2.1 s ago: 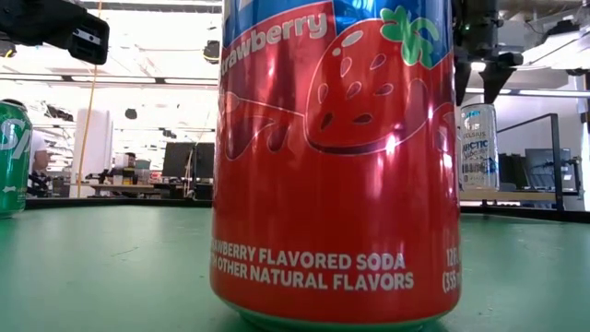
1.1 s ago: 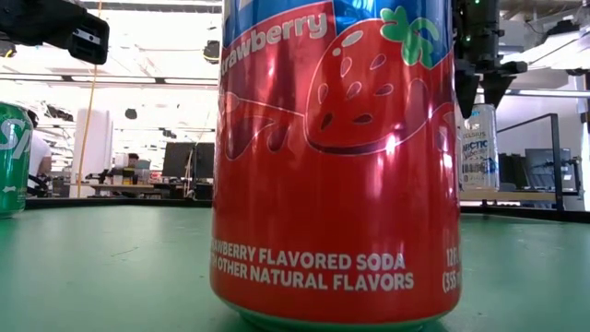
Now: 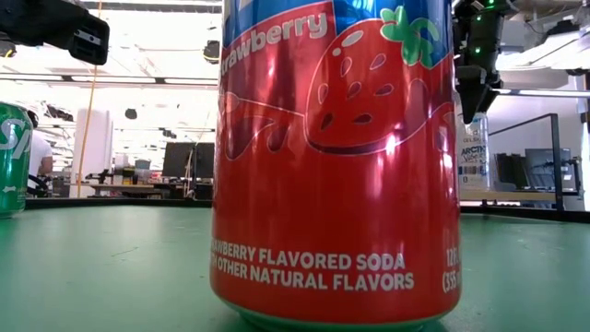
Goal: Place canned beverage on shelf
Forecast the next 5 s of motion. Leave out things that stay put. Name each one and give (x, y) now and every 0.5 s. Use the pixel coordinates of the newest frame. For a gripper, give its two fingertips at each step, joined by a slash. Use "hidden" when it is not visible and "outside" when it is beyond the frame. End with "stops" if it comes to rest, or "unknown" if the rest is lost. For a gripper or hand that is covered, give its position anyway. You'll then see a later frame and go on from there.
robot's right gripper: (465, 125)/(474, 125) (463, 125)/(473, 125) (468, 125)/(482, 123) (468, 120)/(481, 117) (454, 91)/(465, 92) (476, 119)/(477, 119) (478, 132)/(479, 132) (480, 136)/(481, 136) (489, 135)/(489, 135) stops

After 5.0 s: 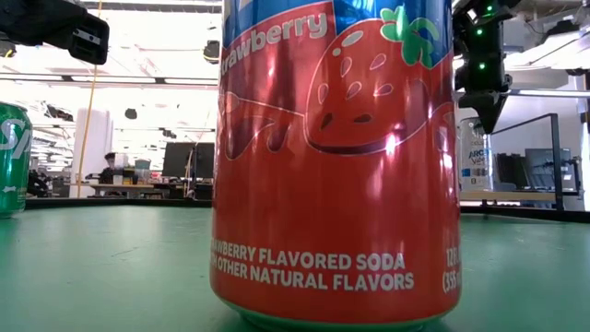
green Sprite can: (7, 160) (7, 160) (7, 160) (7, 160) (7, 160) (7, 160) (6, 159) (48, 146) (182, 115) (239, 125) (228, 157)
robot's left gripper: (85, 10)/(85, 10) (92, 13)/(92, 13) (100, 15)/(100, 15) (73, 67)/(69, 56) (15, 89)/(16, 71) (24, 103)/(18, 98) outside (24, 131)/(6, 116) (210, 84)/(197, 61) (266, 115)/(232, 103) (261, 132)/(213, 118)
robot's right gripper: (488, 135)/(488, 134) (469, 122)/(469, 122) (458, 88)/(458, 89) (454, 86)/(454, 86) (454, 86)/(453, 86) (453, 86)/(453, 86) (453, 86)/(453, 86) (455, 86)/(455, 87) (456, 87)/(456, 87) (465, 80)/(465, 81) (470, 87)/(469, 88)

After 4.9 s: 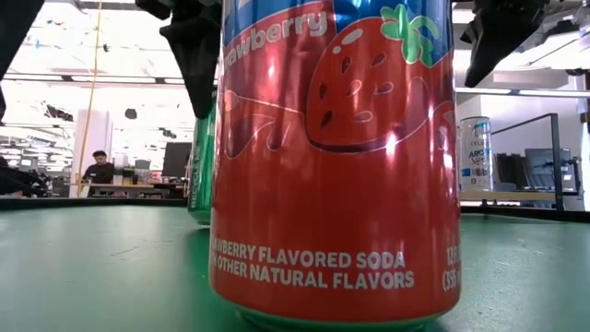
robot's left gripper: (258, 131)/(215, 120) (255, 117)/(213, 102) (239, 100)/(248, 66) (234, 102)/(259, 83) (235, 99)/(267, 79) (233, 120)/(266, 108) (236, 122)/(266, 113) (257, 125)/(269, 120) (287, 119)/(294, 113) (237, 87)/(257, 74) (227, 74)/(274, 62)
robot's right gripper: (470, 88)/(470, 88) (469, 87)/(468, 87) (468, 87)/(468, 87) (469, 87)/(468, 87) (472, 88)/(472, 89) (478, 91)/(477, 91) (487, 88)/(486, 88) (498, 82)/(497, 82) (501, 80)/(500, 80) (505, 82)/(503, 83) (523, 91)/(522, 91)

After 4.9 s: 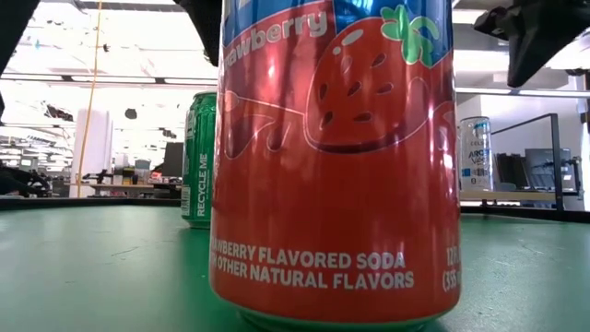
robot's left gripper: (228, 72)/(271, 59) (218, 95)/(269, 90) (212, 131)/(263, 130) (236, 136)/(269, 131) (314, 114)/(338, 97) (333, 116)/(348, 102) (333, 141)/(340, 132) (339, 134)/(353, 117) (252, 99)/(243, 87) (219, 88)/(210, 61) (204, 97)/(188, 69)
robot's right gripper: (518, 88)/(516, 88) (537, 98)/(535, 98) (549, 98)/(547, 98) (547, 95)/(545, 95) (537, 101)/(535, 102) (498, 52)/(496, 53) (482, 71)/(481, 73) (480, 76)/(479, 77) (463, 62)/(461, 64) (400, 39)/(391, 62) (350, 56)/(347, 86)

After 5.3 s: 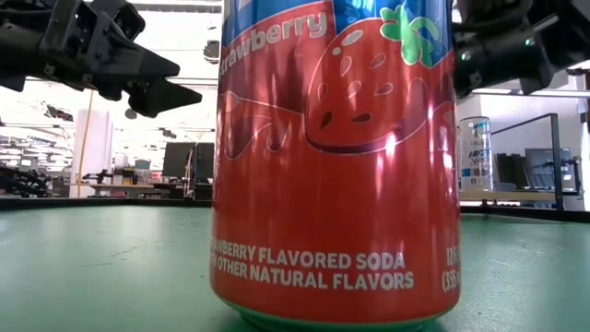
robot's left gripper: (205, 94)/(186, 70) (212, 98)/(191, 77) (214, 105)/(195, 83) (211, 113)/(191, 91) (210, 115)/(188, 94) (210, 116)/(187, 95) (211, 113)/(188, 92) (210, 114)/(188, 92) (210, 114)/(188, 92) (209, 110)/(180, 88) (204, 112)/(168, 84)
robot's right gripper: (331, 91)/(336, 115) (330, 99)/(335, 121) (334, 111)/(337, 131) (321, 129)/(326, 142) (336, 102)/(343, 110) (336, 123)/(340, 131) (338, 129)/(344, 136) (338, 131)/(346, 138) (335, 84)/(342, 98) outside outside

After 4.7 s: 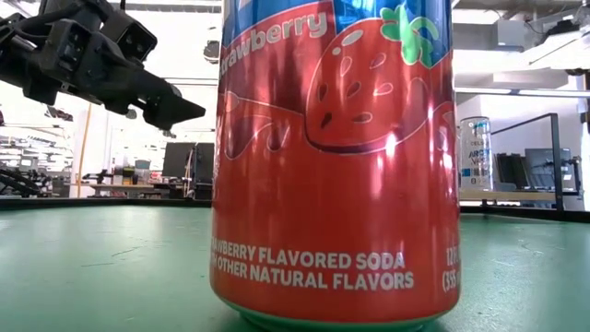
red strawberry Fanta can: (336, 157) (336, 157) (336, 157) (336, 157) (352, 110) (369, 63) (439, 63) (443, 108) (421, 131) (405, 146) (400, 154)
robot's left gripper: (207, 108)/(174, 84) (203, 114)/(167, 85) (201, 116)/(166, 81) (201, 116)/(166, 80) (201, 117)/(167, 80) (202, 117)/(169, 82) (209, 122)/(191, 94) (212, 115)/(196, 92) stops
robot's right gripper: outside outside outside outside/(330, 10) outside/(314, 68) outside (430, 35)/(426, 39) (430, 78)/(430, 88) (411, 112)/(413, 123) (395, 134)/(398, 144) (391, 139)/(395, 148)

